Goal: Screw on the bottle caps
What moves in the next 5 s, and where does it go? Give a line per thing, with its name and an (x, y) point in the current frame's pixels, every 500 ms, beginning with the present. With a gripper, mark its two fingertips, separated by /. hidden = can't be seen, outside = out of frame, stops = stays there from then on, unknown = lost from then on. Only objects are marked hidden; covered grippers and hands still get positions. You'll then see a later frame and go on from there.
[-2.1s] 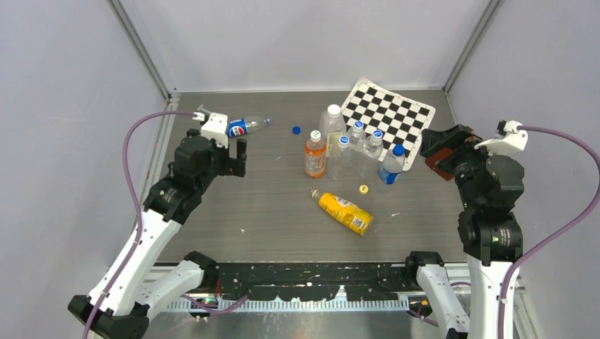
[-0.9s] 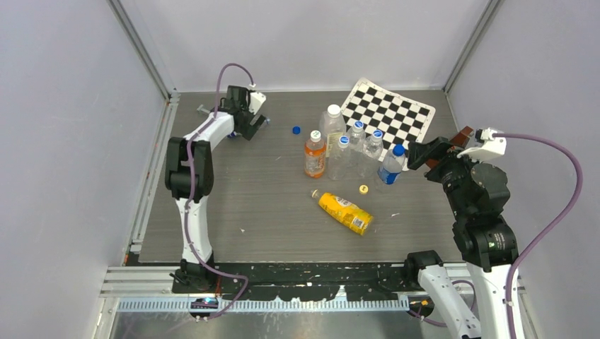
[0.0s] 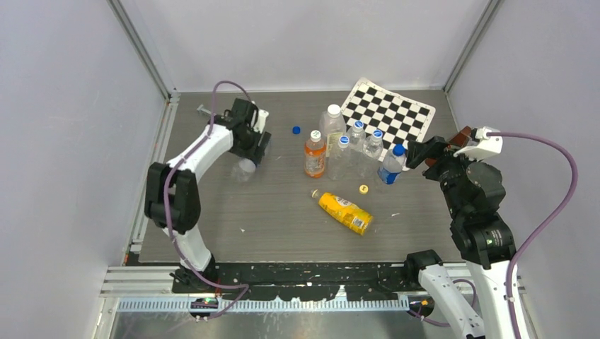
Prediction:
clear Pepsi bottle: (251, 155) (265, 200) stops
blue bottle cap: (296, 130) (296, 130) (296, 130) (296, 130) (296, 130) (296, 130) (293, 131) (287, 134) (284, 126) (301, 140) (311, 137)
robot's left gripper: (244, 156)/(260, 162) (250, 209)/(269, 213) (250, 177)/(276, 180) (274, 135)/(291, 135) (282, 134)/(292, 133) (288, 125)/(295, 125) (292, 127)/(293, 127) (281, 131)/(282, 131) (280, 123)/(281, 123) (299, 138)/(299, 138) (308, 129)/(308, 129)
robot's right gripper: (411, 141)/(441, 149) (411, 143)/(441, 151) (409, 144)/(439, 152) (409, 149)/(438, 156) (411, 150)/(440, 158) (409, 151)/(439, 158) (409, 151)/(438, 158) (392, 148)/(421, 153) (362, 136)/(382, 143) (335, 121)/(345, 136) (322, 120)/(325, 137)

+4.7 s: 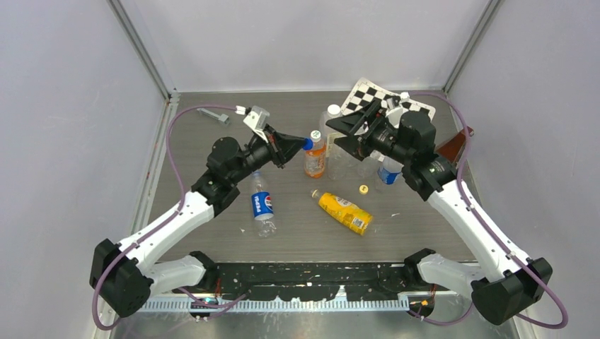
blue bottle cap: (307, 144) (313, 132) (318, 127) (319, 128) (320, 129) (320, 133) hidden hidden hidden hidden (313, 228)
robot's left gripper: (304, 139)/(304, 139) (309, 127)/(310, 127) (313, 122)/(314, 123) (313, 122)/(314, 123) (315, 121)/(315, 122) (305, 126)/(318, 133) (260, 150)/(283, 157) (232, 182)/(261, 184) (230, 193)/(258, 193) stops
robot's right gripper: (328, 123)/(336, 139) (320, 119)/(322, 136) (318, 118)/(319, 134) (318, 119)/(319, 131) (319, 120)/(319, 128) (319, 125)/(320, 132) (312, 141)/(317, 145) (289, 210)/(296, 205) (302, 224)/(308, 218) (297, 233)/(314, 218) (307, 225)/(321, 216)

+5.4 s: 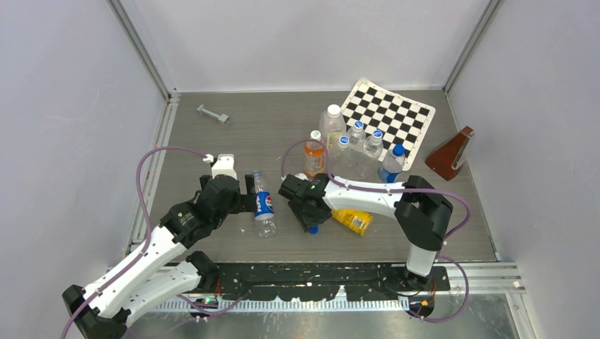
clear Pepsi bottle: (263, 203) (263, 203) (263, 203) (262, 203) (260, 204) (259, 198) (262, 180) (274, 185) (278, 196) (277, 200) (278, 205)
blue bottle cap: (313, 228) (313, 228) (313, 228) hidden hidden hidden hidden (317, 190) (316, 191) (312, 191) (312, 197)
robot's left gripper: (225, 194)/(255, 194) (226, 195)/(255, 194) (227, 195)/(256, 195) (236, 196)/(264, 196) (244, 203)/(269, 201) (251, 202)/(267, 202) (255, 174)/(270, 184) (272, 180)/(279, 198) (279, 189)/(282, 206) (281, 192)/(283, 207) (282, 199)/(283, 215)
robot's right gripper: (309, 228)/(321, 221) (309, 231)/(319, 225) (309, 231)/(317, 227) (308, 220)/(316, 216) (313, 213)/(321, 209) (313, 206)/(321, 202) (310, 198)/(318, 193) (316, 191)/(323, 184) (315, 194)/(319, 185) (313, 194)/(316, 185) (314, 202)/(315, 192)

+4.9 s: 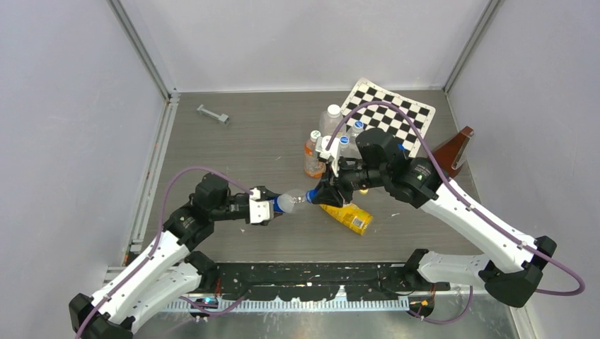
clear Pepsi bottle: (277, 204) (278, 207) (278, 201) (276, 195) (275, 193) (274, 192) (275, 189) (278, 187) (281, 191) (284, 197) (285, 201)
blue bottle cap: (312, 196) (311, 200) (309, 192) (305, 185) (303, 182) (302, 182) (303, 181) (307, 179) (310, 181) (314, 189) (316, 194)
robot's left gripper: (282, 197)/(283, 213) (283, 201)/(284, 216) (282, 193)/(284, 207) (278, 188)/(281, 202) (274, 183)/(279, 196) (273, 183)/(278, 195) (270, 183)/(274, 194) (276, 175)/(280, 187) (278, 182)/(282, 194) (285, 191)/(287, 203) (287, 196)/(288, 208)
robot's right gripper: (313, 200)/(315, 190) (313, 205)/(313, 195) (309, 195)/(312, 187) (305, 189)/(310, 183) (302, 179)/(309, 177) (299, 179)/(307, 182) (298, 178)/(306, 183) (289, 167)/(310, 183) (318, 168)/(341, 162) (331, 207)/(335, 176) (325, 206)/(322, 182)

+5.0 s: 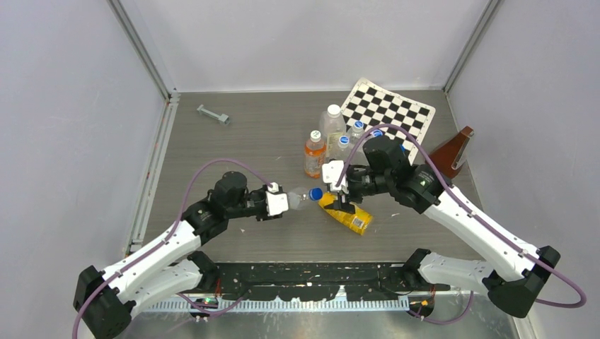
clear Pepsi bottle: (285, 200) (285, 201) (285, 201) (284, 200) (279, 193) (277, 190) (279, 188) (282, 190) (286, 199) stops
blue bottle cap: (316, 194) (316, 196) (316, 196) (315, 193) (309, 184) (305, 180) (306, 178) (310, 181) (315, 192) stops
robot's left gripper: (287, 195)/(289, 208) (287, 197)/(288, 209) (287, 197)/(289, 210) (285, 196)/(287, 207) (279, 185)/(282, 197) (274, 182)/(278, 193) (275, 182)/(279, 193) (281, 186)/(284, 197) (288, 197)/(290, 208) stops
robot's right gripper: (325, 206)/(323, 181) (321, 202)/(318, 183) (319, 203)/(316, 188) (315, 200)/(314, 189) (306, 185)/(312, 179) (303, 178)/(310, 180) (302, 166)/(323, 168) (322, 188)/(336, 161) (327, 209)/(323, 179) (322, 205)/(318, 187) (320, 203)/(317, 190)

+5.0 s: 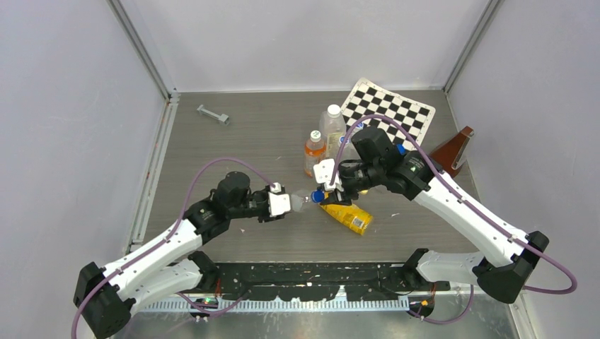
clear Pepsi bottle: (287, 202) (285, 200) (278, 194) (275, 189) (281, 193) (284, 196) (285, 198) (283, 198) (280, 193) (280, 195) (283, 198)
blue bottle cap: (318, 197) (315, 194) (306, 185) (303, 178) (310, 184) (313, 189) (313, 193) (311, 192) (306, 186) (308, 188) (311, 192)
robot's left gripper: (289, 198)/(291, 210) (287, 198)/(289, 210) (277, 189)/(281, 200) (274, 180)/(279, 191) (282, 186)/(285, 197) (286, 195)/(288, 206) (287, 196)/(289, 208) (286, 196)/(288, 207) (277, 189)/(280, 200) (278, 187)/(281, 198) (284, 194)/(286, 205)
robot's right gripper: (321, 203)/(317, 190) (317, 200)/(315, 189) (303, 186)/(309, 182) (300, 170)/(315, 169) (321, 190)/(328, 162) (323, 203)/(319, 178) (317, 204)/(312, 184) (312, 198)/(311, 187) (304, 186)/(311, 185) (305, 182)/(318, 170) (319, 204)/(316, 178)

